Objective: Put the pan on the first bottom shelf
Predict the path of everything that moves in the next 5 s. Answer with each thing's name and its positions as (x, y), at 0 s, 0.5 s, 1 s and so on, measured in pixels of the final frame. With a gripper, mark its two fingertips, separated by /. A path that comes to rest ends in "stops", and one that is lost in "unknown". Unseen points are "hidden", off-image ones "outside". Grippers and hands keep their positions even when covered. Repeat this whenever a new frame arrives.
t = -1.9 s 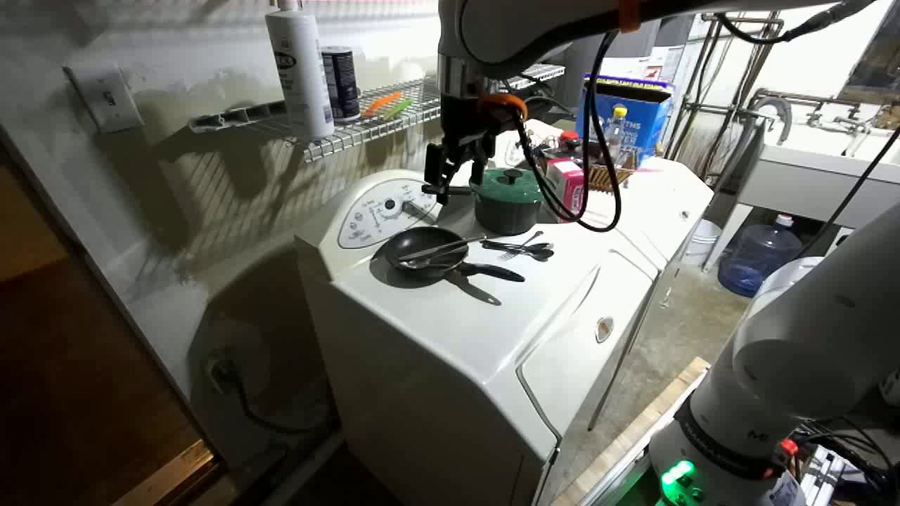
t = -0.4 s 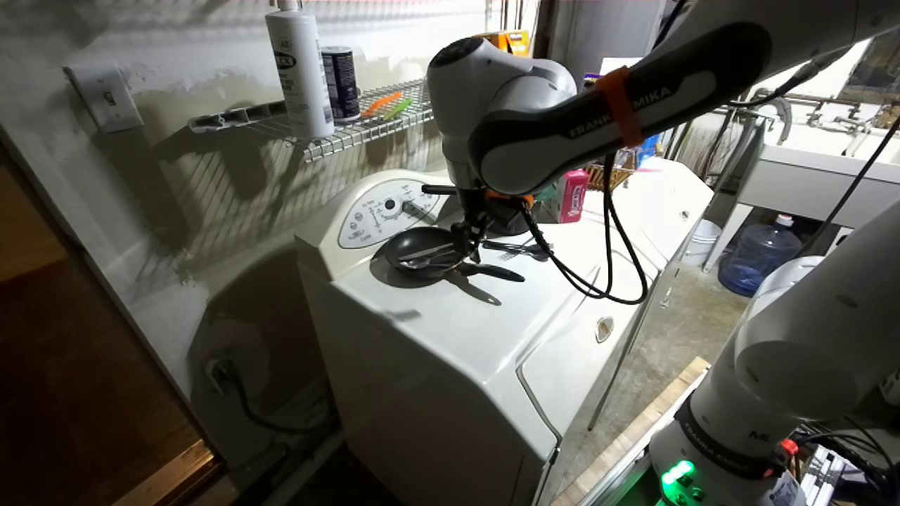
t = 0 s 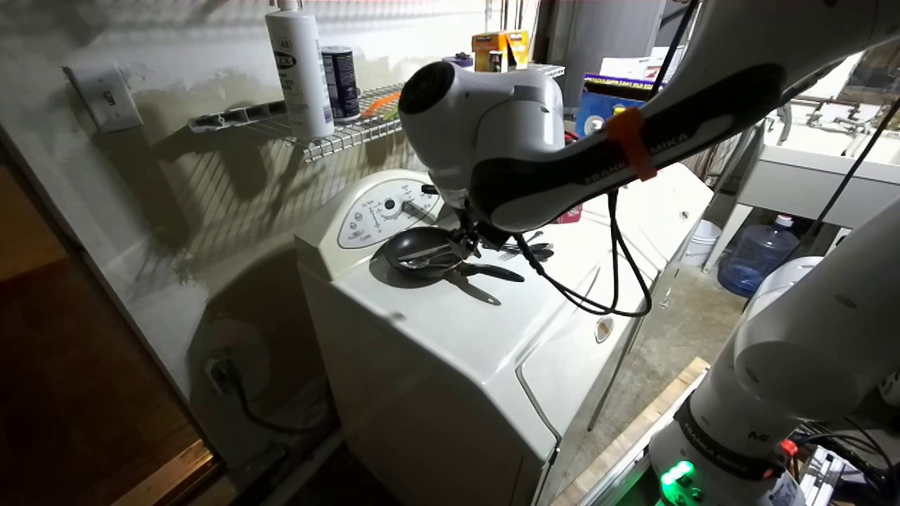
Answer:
gripper: (504, 216)/(476, 251) (501, 220)/(473, 255) (489, 219)/(467, 259) (479, 244)/(468, 286) (477, 250)/(464, 286) (478, 249)/(464, 284) (486, 252)/(474, 286) (506, 252)/(497, 282) (516, 261)/(513, 273) (515, 257)/(510, 276) (506, 244)/(497, 277)

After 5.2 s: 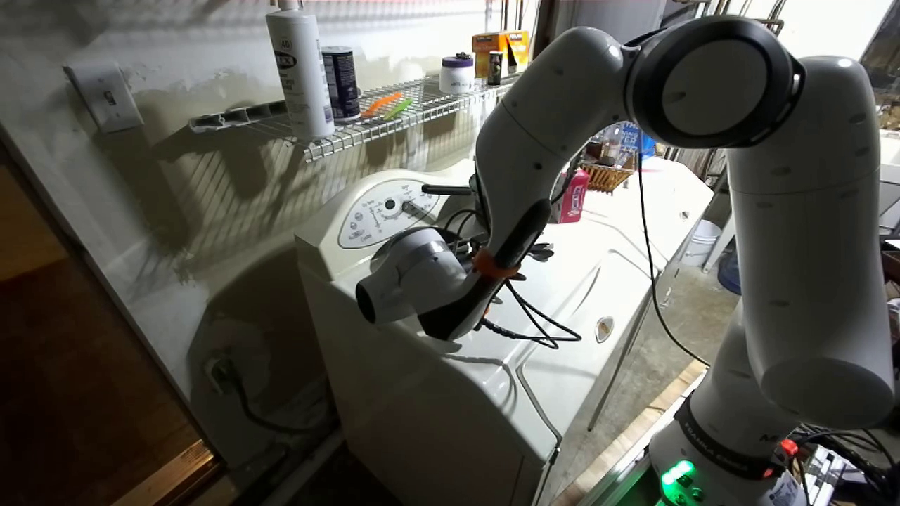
black frying pan: (440, 256) (440, 256) (443, 253) (454, 248) (466, 237) (474, 223) (488, 208) (502, 189) (508, 164) (502, 140) (501, 143)
metal utensil: (440, 249) (440, 249) (444, 246) (458, 242) (471, 230) (479, 216) (494, 203) (508, 185) (514, 160) (509, 134) (508, 137)
gripper: (502, 244)/(493, 277) (497, 254)/(492, 271) (497, 262)/(494, 272) (504, 257)/(502, 267) (518, 243)/(516, 254) (520, 233)/(518, 244) (539, 222)/(537, 233) (561, 200)/(559, 212) (572, 165)/(569, 178) (568, 144)/(566, 157) (568, 146)/(565, 159)

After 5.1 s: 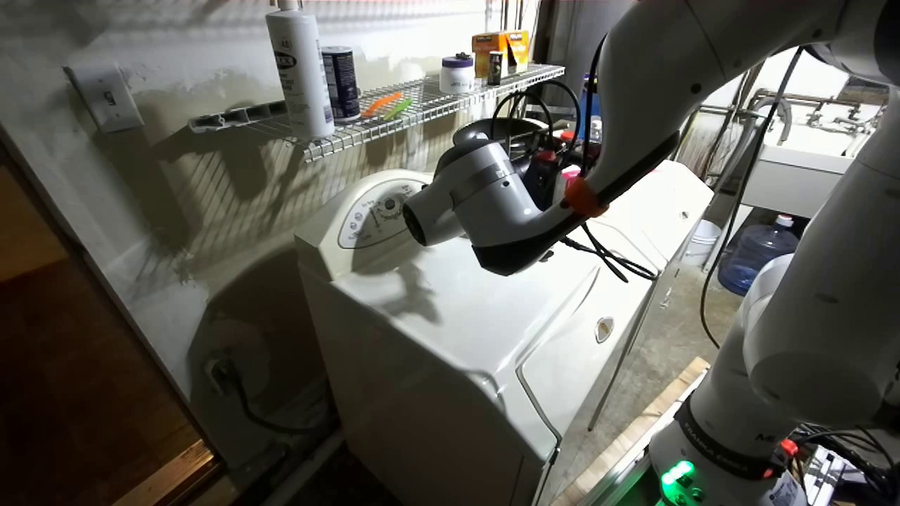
black frying pan: (501, 143) (506, 148) (520, 138) hidden hidden hidden hidden hidden hidden (429, 82) (428, 85)
metal utensil: (508, 138) (513, 143) (527, 134) hidden hidden hidden hidden hidden hidden hidden hidden
gripper: (568, 146)/(565, 159) (572, 150)/(569, 163) (586, 141)/(584, 154) (580, 114)/(577, 128) (561, 73)/(558, 87) (538, 47)/(536, 62) (514, 39)/(513, 54) (486, 26)/(486, 41) (468, 43)/(469, 57) (460, 58)/(460, 70) (456, 60)/(457, 73)

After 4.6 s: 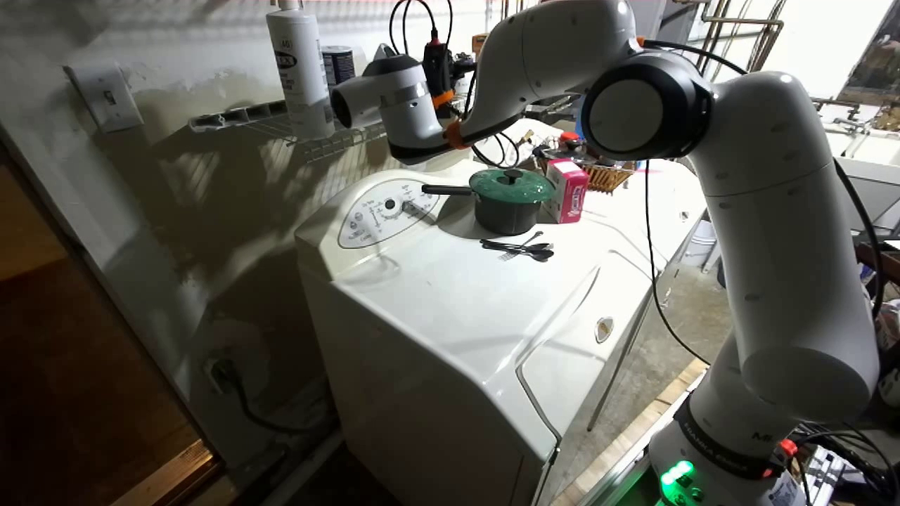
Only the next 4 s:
gripper: (459, 59)/(460, 71) (456, 59)/(457, 73) (454, 41)/(456, 76) (442, 35)/(444, 77) (424, 41)/(426, 84) (411, 55)/(412, 97) (406, 53)/(407, 96) (400, 75)/(397, 115) (406, 71)/(402, 112)

